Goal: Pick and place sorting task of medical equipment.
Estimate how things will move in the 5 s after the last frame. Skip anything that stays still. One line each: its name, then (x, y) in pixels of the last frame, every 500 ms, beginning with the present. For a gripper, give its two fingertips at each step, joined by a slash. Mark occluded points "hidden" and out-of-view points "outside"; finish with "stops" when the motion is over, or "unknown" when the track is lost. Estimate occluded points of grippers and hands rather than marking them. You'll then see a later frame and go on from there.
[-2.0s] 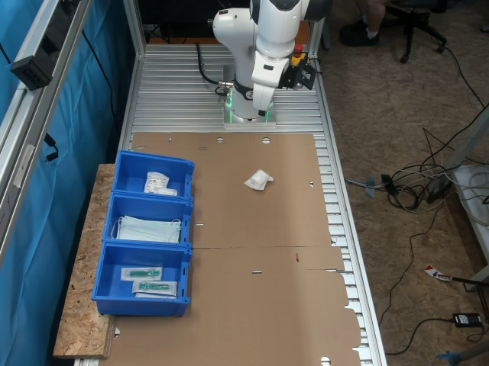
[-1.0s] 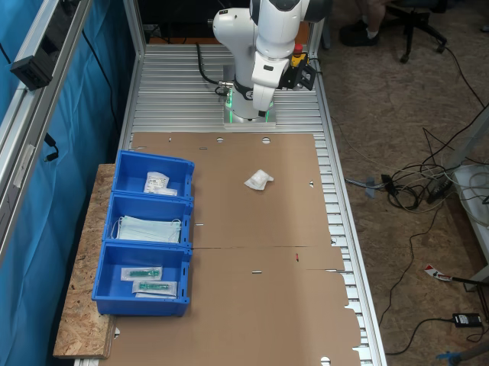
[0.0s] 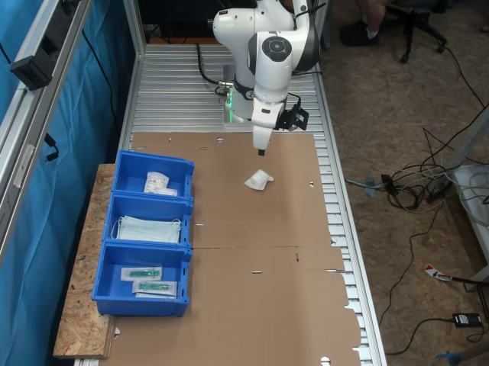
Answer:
robot gripper: (261, 156)/(263, 137) (260, 168)/(261, 151) (261, 180)/(262, 163) (262, 183)/(263, 167) (261, 186)/(263, 170) (259, 189)/(262, 173) (257, 191)/(261, 175) stops

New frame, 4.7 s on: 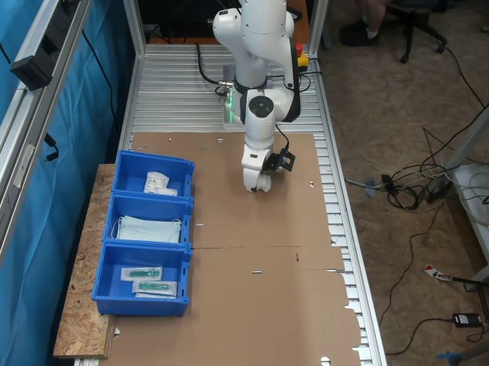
white gauze packet: (258, 182) (259, 182) (259, 182) (260, 182) (261, 181) (261, 177) (261, 173) (259, 156) (242, 138) (217, 132) (194, 137)
robot gripper: (254, 191)/(259, 175) (254, 191)/(259, 175) (254, 191)/(259, 175) (255, 188)/(258, 178) (256, 184)/(257, 181) (256, 180)/(257, 177) (256, 176)/(257, 173) (254, 159)/(254, 156) (235, 141)/(237, 138) (209, 134)/(210, 131) (186, 138)/(188, 136)

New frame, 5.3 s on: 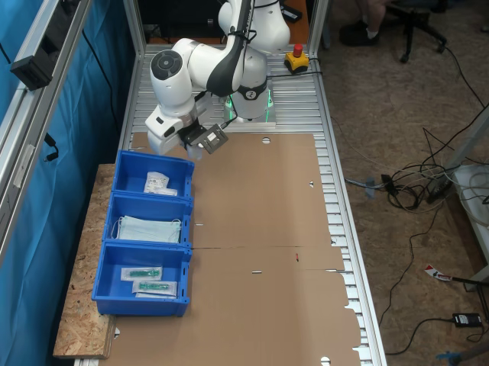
white gauze packet: (189, 149) (183, 170) (170, 178) (160, 175) (155, 173) (153, 173) (152, 173) (152, 172) (152, 172) (154, 180) (145, 186)
robot gripper: (181, 149)/(183, 147) (176, 169)/(178, 167) (163, 176)/(165, 174) (153, 173)/(156, 171) (149, 172)/(151, 170) (148, 172)/(150, 169) (147, 171)/(149, 169) (147, 171)/(149, 169) (147, 171)/(149, 169) (145, 174)/(154, 168) (142, 179)/(160, 164)

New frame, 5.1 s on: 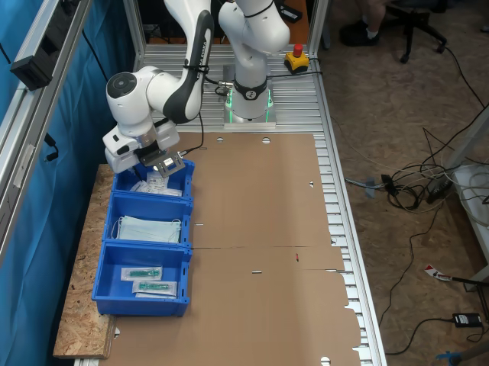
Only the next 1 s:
robot gripper: (141, 180)/(161, 163) (149, 181)/(170, 164) (192, 181)/(212, 164)

